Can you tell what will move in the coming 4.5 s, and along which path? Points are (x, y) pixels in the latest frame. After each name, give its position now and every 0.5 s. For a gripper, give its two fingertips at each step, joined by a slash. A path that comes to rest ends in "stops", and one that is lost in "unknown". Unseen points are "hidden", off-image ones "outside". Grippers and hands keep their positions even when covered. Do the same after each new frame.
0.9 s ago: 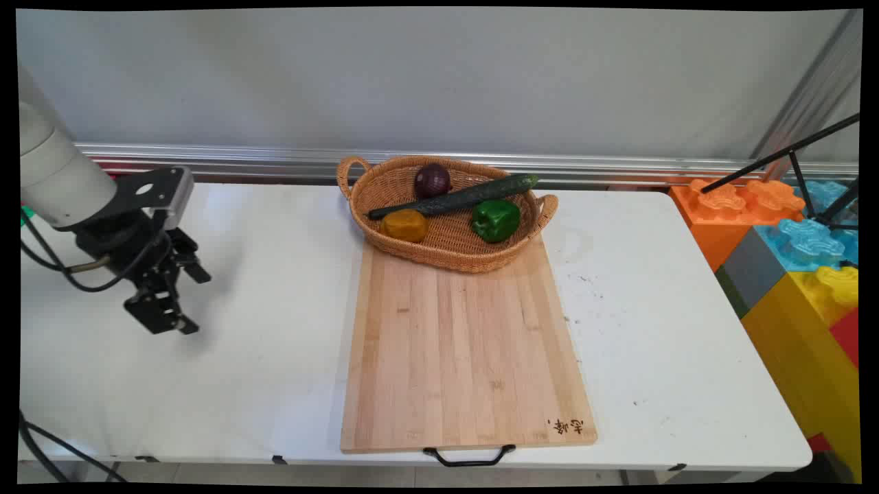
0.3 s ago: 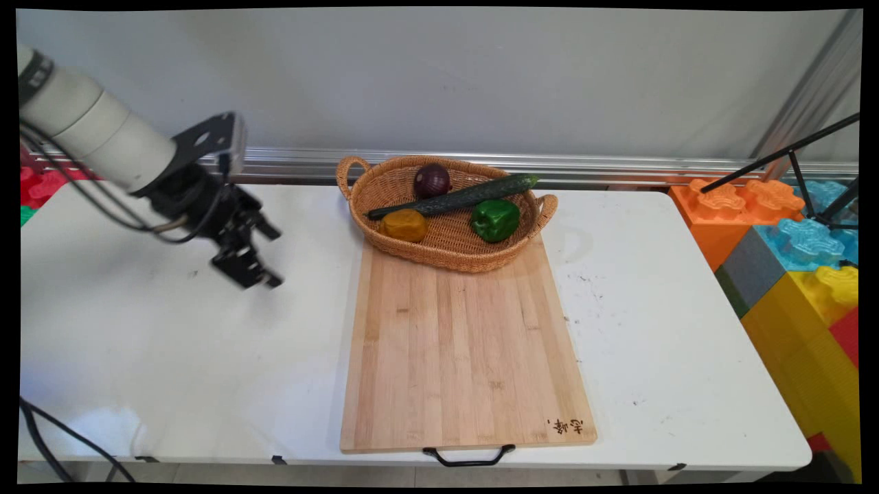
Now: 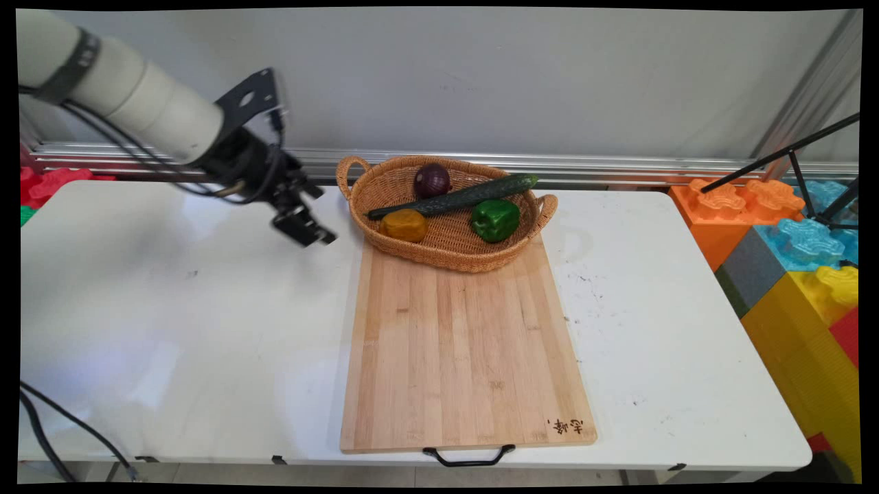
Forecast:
yellow potato: (404, 225) (404, 225) (404, 225) (406, 226) (407, 226) (420, 212) (447, 214) (467, 239) (483, 271) (499, 304)
black robot gripper: (320, 192)/(332, 239) (367, 172)/(382, 216) (387, 185)/(402, 220) (395, 198)/(410, 228) (403, 211)/(418, 236) (416, 201)/(430, 225) (443, 202)/(454, 225) (463, 227)/(474, 251) (480, 260)/(491, 286) (497, 293)/(508, 320)

